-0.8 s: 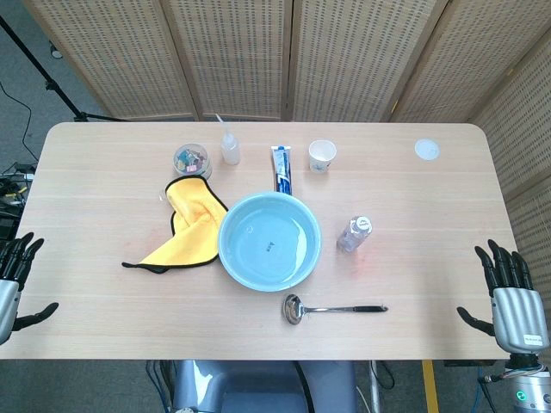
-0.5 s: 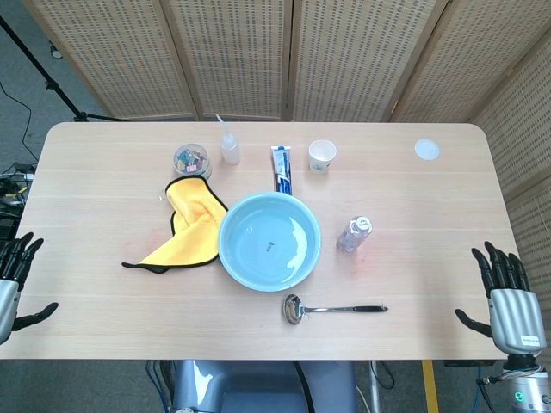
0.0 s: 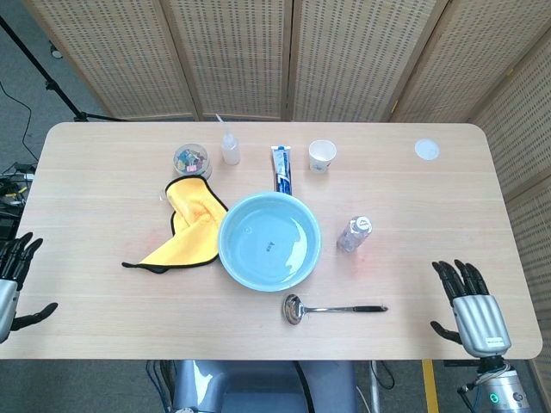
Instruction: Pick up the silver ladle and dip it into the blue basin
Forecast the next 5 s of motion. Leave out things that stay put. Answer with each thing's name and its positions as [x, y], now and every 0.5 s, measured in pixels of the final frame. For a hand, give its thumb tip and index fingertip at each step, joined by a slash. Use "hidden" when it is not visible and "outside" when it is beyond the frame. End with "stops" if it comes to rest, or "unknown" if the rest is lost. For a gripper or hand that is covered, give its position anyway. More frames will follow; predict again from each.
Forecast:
silver ladle with black handle: [332, 309] [332, 309] [332, 309] [332, 309] [332, 309] [332, 309] [332, 310] [333, 313] [336, 308] [331, 306] [317, 287]
left robot hand: [57, 305]/[41, 240] [54, 303]/[38, 238] [52, 300]/[35, 235] [50, 299]/[32, 234] stops
right robot hand: [432, 323]/[433, 263] [408, 320]/[401, 268] [380, 318]/[369, 276] [358, 319]/[351, 290] [355, 316]/[350, 296] [355, 315]/[350, 299] [355, 314]/[352, 302] [357, 311]/[355, 303] [362, 308]/[359, 300] [360, 305]/[356, 297] [346, 285]/[342, 277]

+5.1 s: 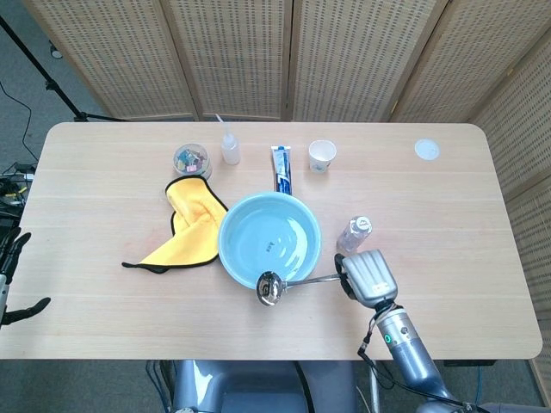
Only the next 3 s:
silver ladle with black handle: [313, 281] [307, 232] [310, 224] [315, 225] [314, 230] [305, 246] [300, 255]
left robot hand: [49, 299]/[30, 234] [49, 299]/[28, 232] [43, 298]/[19, 231] stops
right robot hand: [343, 279]/[339, 270] [337, 234]/[331, 217] [329, 226]/[325, 213] [331, 226]/[327, 213] [326, 230]/[322, 216] [315, 243]/[311, 230] [312, 248]/[309, 236]

